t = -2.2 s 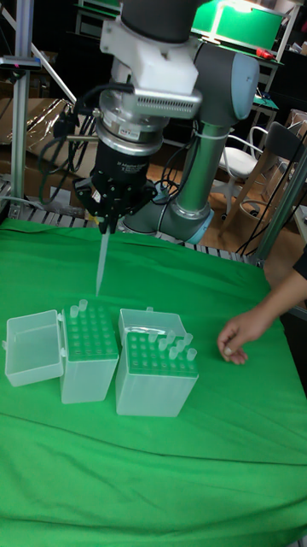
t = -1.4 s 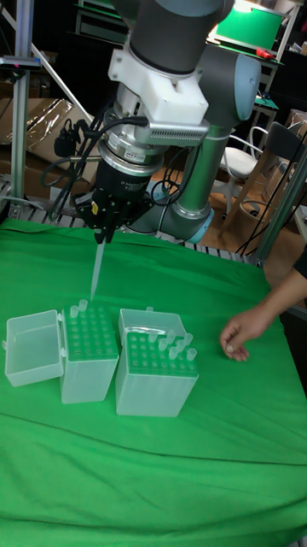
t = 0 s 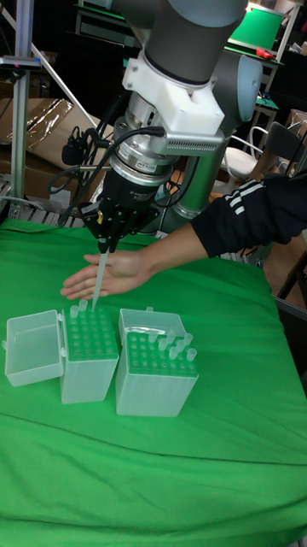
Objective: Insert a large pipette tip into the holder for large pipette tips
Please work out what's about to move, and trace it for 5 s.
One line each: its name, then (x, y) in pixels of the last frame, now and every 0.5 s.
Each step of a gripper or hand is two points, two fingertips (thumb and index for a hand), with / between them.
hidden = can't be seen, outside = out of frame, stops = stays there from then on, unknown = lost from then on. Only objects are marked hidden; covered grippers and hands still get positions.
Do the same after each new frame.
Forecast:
large translucent pipette tip: (100, 276) (99, 276) (98, 275) (97, 276) (96, 276) (95, 282) (91, 312) (88, 330) stops
black two-finger gripper: (103, 253)/(112, 252) (101, 252)/(110, 252) (99, 252)/(108, 251) (99, 252)/(108, 252) (99, 253)/(108, 252) (99, 253)/(109, 252) (102, 256)/(114, 255) (106, 259)/(119, 258) (111, 263)/(123, 262) (114, 269)/(129, 268) (118, 274)/(135, 274)
human hand: (84, 257)/(63, 285) (86, 256)/(65, 284) (87, 255)/(67, 283) (92, 269)/(69, 288) (97, 286)/(71, 294) (109, 297)/(83, 299) (152, 301)/(135, 308) (190, 308)/(181, 316) (217, 318)/(216, 324) (242, 326)/(241, 333) (266, 334)/(265, 342)

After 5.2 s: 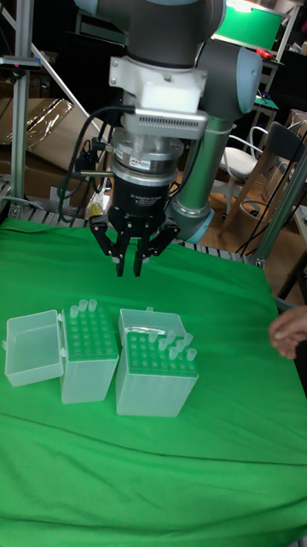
large translucent pipette tip: (146, 361) (146, 361) (146, 361) (146, 361) (146, 361) (148, 359) (154, 355) (159, 349) (162, 345) (163, 344) (164, 343)
large translucent pipette tip: (155, 367) (155, 367) (155, 367) (155, 367) (155, 367) (157, 366) (163, 361) (168, 356) (171, 352) (172, 351) (173, 350)
translucent pipette tip box with green rack and hinged lid: (155, 365) (155, 365) (155, 365) (155, 365) (155, 365) (158, 364) (164, 359) (169, 353) (172, 350) (173, 349) (174, 348)
black two-finger gripper: (119, 276)/(137, 276) (138, 304)/(154, 304) (140, 312)/(158, 312) (142, 321)/(158, 321) (145, 332)/(158, 332) (147, 334)/(159, 334) (147, 326)/(163, 326) (154, 325)/(169, 326) (159, 324)/(174, 325) (161, 324)/(176, 325) (163, 324)/(178, 325)
human hand: (276, 337)/(274, 346) (206, 326)/(205, 343) (186, 324)/(187, 339) (186, 327)/(188, 340) (193, 332)/(192, 345) (193, 331)/(193, 343) (188, 323)/(191, 335) (193, 318)/(196, 330) (196, 316)/(199, 328) stops

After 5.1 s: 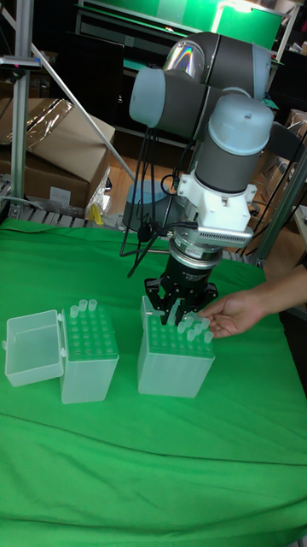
large translucent pipette tip: (165, 343) (165, 335) (166, 325) (167, 316) (168, 306) (167, 292) (163, 272) (160, 252) (133, 263) (124, 272) (117, 283)
large translucent pipette tip: (173, 350) (171, 348) (169, 346) (167, 344) (165, 344) (164, 344) (166, 346) stops
translucent pipette tip box with green rack and hinged lid: (175, 348) (173, 346) (171, 345) (169, 343) (167, 341) (167, 341) (169, 344) (170, 347) stops
black two-finger gripper: (163, 324)/(178, 325) (165, 316)/(179, 318) (168, 306)/(180, 308) (171, 296)/(181, 298) (172, 284)/(183, 286) (171, 269)/(182, 271) (167, 250)/(178, 252) (162, 230)/(174, 233) (134, 241)/(146, 243) (125, 251)/(137, 252) (119, 262)/(131, 263)
human hand: (198, 314)/(201, 326) (199, 314)/(201, 327) (200, 314)/(200, 327) (200, 314)/(200, 327) (199, 313)/(199, 326) (200, 314)/(199, 327) (204, 318)/(202, 330) (208, 323)/(204, 334) (207, 322)/(205, 334) (213, 316)/(211, 327) (223, 306)/(221, 313)

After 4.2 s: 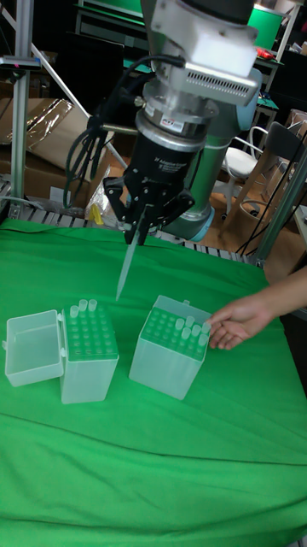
large translucent pipette tip: (128, 265) (121, 276) (115, 288) (112, 288) (111, 286) (110, 284) (111, 283) (113, 282) (113, 285) (112, 289) (111, 295)
black two-finger gripper: (129, 244)/(140, 245) (123, 255)/(134, 256) (117, 266)/(129, 267) (114, 267)/(126, 267) (113, 264)/(124, 265) (111, 261)/(122, 262) (113, 261)/(124, 261) (115, 260)/(126, 261) (114, 264)/(126, 264) (114, 268)/(125, 268) (114, 271)/(125, 272)
human hand: (207, 322)/(205, 335) (217, 312)/(215, 321) (227, 302)/(225, 308) (221, 297)/(219, 302) (210, 294)/(208, 299) (200, 291)/(197, 296) (169, 294)/(153, 295) (137, 297)/(110, 295) (140, 295)/(114, 294) (142, 294)/(118, 294) (153, 296)/(131, 298)

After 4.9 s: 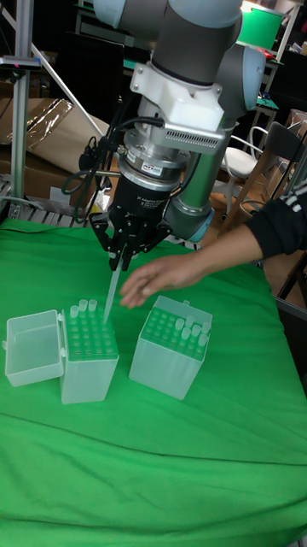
large translucent pipette tip: (112, 291) (107, 311) (103, 330) (100, 342) stops
large translucent pipette tip: (168, 347) (168, 347) (168, 347) (169, 348) (169, 349) (171, 349) (174, 346) (177, 343) stops
translucent pipette tip box with green rack and hinged lid: (170, 347) (170, 347) (170, 347) (171, 348) (172, 350) (175, 350) (182, 348) (188, 346) stops
black two-finger gripper: (113, 270)/(125, 271) (117, 276)/(128, 276) (121, 282)/(132, 282) (131, 286)/(144, 286) (151, 289)/(168, 287) (165, 292)/(183, 289) (179, 295)/(197, 292) (193, 298)/(210, 294) (194, 298)/(211, 295) (190, 297)/(207, 294) (187, 302)/(204, 300)
human hand: (143, 293)/(120, 294) (190, 311)/(172, 314) (237, 330)/(224, 334) (251, 337)/(243, 342) (217, 326)/(212, 330) (208, 325)/(203, 328) (221, 332)/(213, 337) (235, 340)/(222, 345) (238, 342)/(224, 347) stops

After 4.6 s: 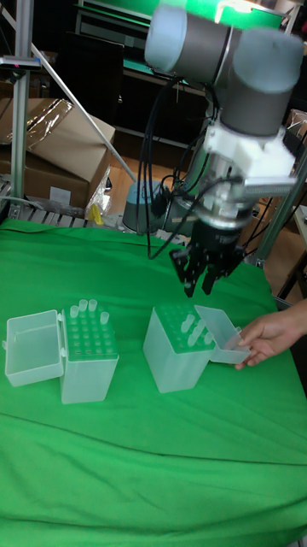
large translucent pipette tip: (178, 342) (179, 342) (179, 343) (180, 343) (181, 343) (182, 343) (182, 342) (185, 337) (189, 331) (193, 324) (198, 323)
translucent pipette tip box with green rack and hinged lid: (190, 346) (191, 346) (192, 347) (192, 347) (193, 347) (194, 347) (194, 347) (194, 346) (195, 346) (195, 345) (196, 347)
black two-finger gripper: (189, 297)/(207, 294) (187, 303)/(204, 301) (184, 310)/(200, 308) (182, 317)/(197, 315) (183, 321)/(199, 319) (185, 324)/(200, 323) (189, 323)/(201, 322) (192, 318)/(204, 317) (196, 311)/(206, 310) (200, 304)/(209, 304) (206, 302)/(215, 302)

